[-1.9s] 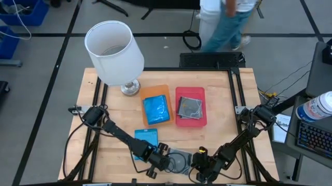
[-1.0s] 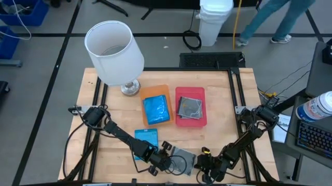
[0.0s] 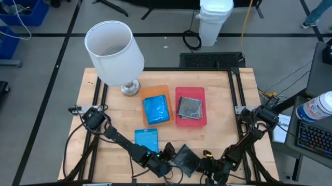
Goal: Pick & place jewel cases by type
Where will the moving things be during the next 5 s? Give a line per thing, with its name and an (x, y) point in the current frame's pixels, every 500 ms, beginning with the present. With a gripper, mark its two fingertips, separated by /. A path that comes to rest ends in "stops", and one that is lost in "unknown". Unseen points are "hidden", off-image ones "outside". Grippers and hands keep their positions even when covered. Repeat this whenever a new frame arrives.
gray jewel case: (186, 161) (188, 163) (188, 163) (187, 165) (185, 164) (184, 162) (183, 162) (181, 162) (182, 160) (175, 154) (169, 157)
robot's left gripper: (177, 155)/(175, 159) (182, 160)/(179, 164) (180, 161)/(178, 164) (178, 165)/(175, 167) (179, 165)/(177, 167) (179, 161)/(177, 163) (179, 165)/(176, 166) (177, 165)/(175, 166) (176, 163)/(175, 163) (170, 159)/(169, 159) (163, 162)/(163, 162)
robot's right gripper: (193, 166)/(193, 166) (192, 166)/(192, 166) (192, 166)/(192, 166) (192, 166)/(192, 166) (192, 166)/(192, 166) (192, 166)/(192, 166) (192, 166)/(192, 166) (192, 166)/(192, 166) (192, 166)/(192, 166) (189, 162)/(189, 162) (192, 148)/(192, 147)

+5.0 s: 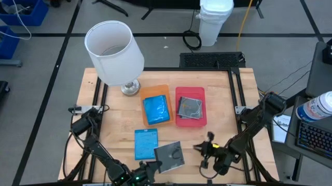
gray jewel case: (169, 157) (172, 154) (175, 155) (179, 153) (181, 153) (183, 153) (185, 153) (187, 154) (186, 148) (184, 133) (185, 122)
robot's left gripper: (163, 162)/(163, 162) (165, 159)/(165, 158) (167, 161)/(167, 160) (173, 158)/(172, 158) (177, 155)/(177, 155) (178, 155)/(177, 154) (175, 151)/(173, 150) (170, 152)/(169, 152) (140, 136)/(138, 140) (139, 131)/(139, 132) (136, 132)/(136, 133)
robot's right gripper: (192, 148)/(192, 147) (197, 147)/(196, 145) (197, 144)/(195, 141) (191, 145)/(190, 142) (192, 146)/(190, 144) (192, 145)/(191, 145) (194, 149)/(193, 149) (194, 150)/(194, 150) (194, 150)/(194, 149) (191, 137)/(191, 136) (194, 100)/(194, 99)

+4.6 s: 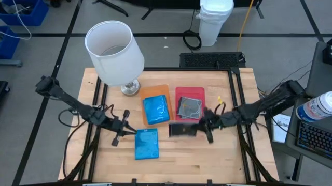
gray jewel case: (183, 130) (185, 120) (187, 111) stops
robot's left gripper: (139, 132)/(138, 134) (136, 132)/(136, 133) (135, 133)/(135, 133) (135, 132)/(135, 134) (136, 132)/(135, 134) (136, 132)/(135, 134) (136, 132)/(136, 134) (137, 129)/(137, 131) (137, 132)/(137, 134) (136, 135)/(135, 135) (129, 150)/(129, 151)
robot's right gripper: (190, 128)/(190, 127) (196, 97)/(196, 97) (195, 102)/(195, 101) (194, 103)/(195, 103) (194, 104)/(198, 102) (197, 105)/(202, 102) (181, 119)/(181, 117) (166, 145)/(166, 145) (168, 152)/(168, 151) (165, 153)/(165, 153) (164, 150)/(164, 150)

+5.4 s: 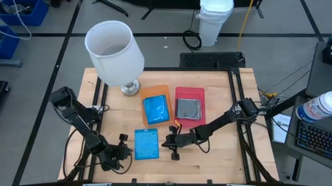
blue disc case: (146, 144) (146, 144) (147, 145) (149, 146) (150, 146) (150, 146) (150, 144) (149, 145) (145, 151) (139, 154) (139, 151)
robot's left gripper: (133, 152)/(132, 154) (136, 146)/(133, 153) (139, 148)/(135, 154) (144, 154)/(140, 158) (146, 152)/(145, 154) (147, 152)/(146, 154) (150, 148)/(150, 150) (149, 146)/(149, 148) (145, 155)/(144, 156) (136, 161)/(136, 161) (137, 156)/(137, 156)
robot's right gripper: (161, 146)/(161, 146) (163, 146)/(163, 146) (162, 146)/(162, 146) (162, 145)/(162, 145) (163, 147)/(163, 147) (162, 148)/(162, 148) (162, 148)/(162, 148) (162, 152)/(162, 152) (161, 150)/(161, 150) (158, 154)/(157, 153) (157, 141)/(157, 136)

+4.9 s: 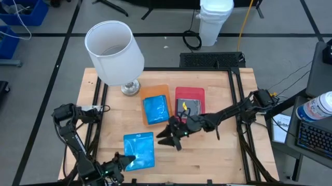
blue disc case: (139, 152) (141, 149) (143, 145) (145, 142) (146, 145) (149, 142) (153, 119) (155, 114) (157, 108) (156, 105) (154, 108)
robot's left gripper: (136, 158)/(136, 157) (140, 151)/(140, 151) (143, 147)/(143, 147) (143, 147)/(143, 147) (135, 155)/(135, 154) (122, 165)/(122, 169) (134, 159)/(134, 159) (133, 169)/(133, 169) (125, 138)/(125, 138) (127, 133)/(126, 135) (127, 134)/(126, 136)
robot's right gripper: (158, 144)/(157, 138) (156, 136)/(156, 131) (155, 135)/(155, 131) (155, 131)/(155, 131) (155, 132)/(155, 131) (159, 135)/(158, 134) (167, 112)/(167, 111) (165, 108)/(164, 106) (164, 106)/(164, 105) (163, 92)/(164, 92) (159, 99)/(159, 99)

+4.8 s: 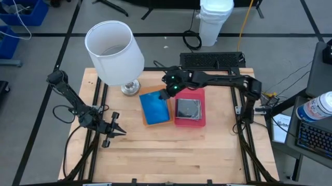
robot's left gripper: (127, 134)/(126, 135) (127, 134)/(126, 136) (126, 135)/(126, 136) (126, 135)/(126, 136) (128, 128)/(128, 128) (110, 103)/(110, 103) (114, 103)/(114, 103) (120, 117)/(120, 117) (130, 116)/(130, 116) stops
robot's right gripper: (158, 97)/(159, 97) (159, 97)/(160, 97) (161, 99)/(164, 97) (163, 97)/(165, 95) (170, 95)/(170, 95) (201, 89)/(201, 89) (218, 92)/(218, 92) (213, 99)/(213, 99) (210, 104)/(210, 104) (209, 107)/(209, 107) (208, 107)/(208, 107)

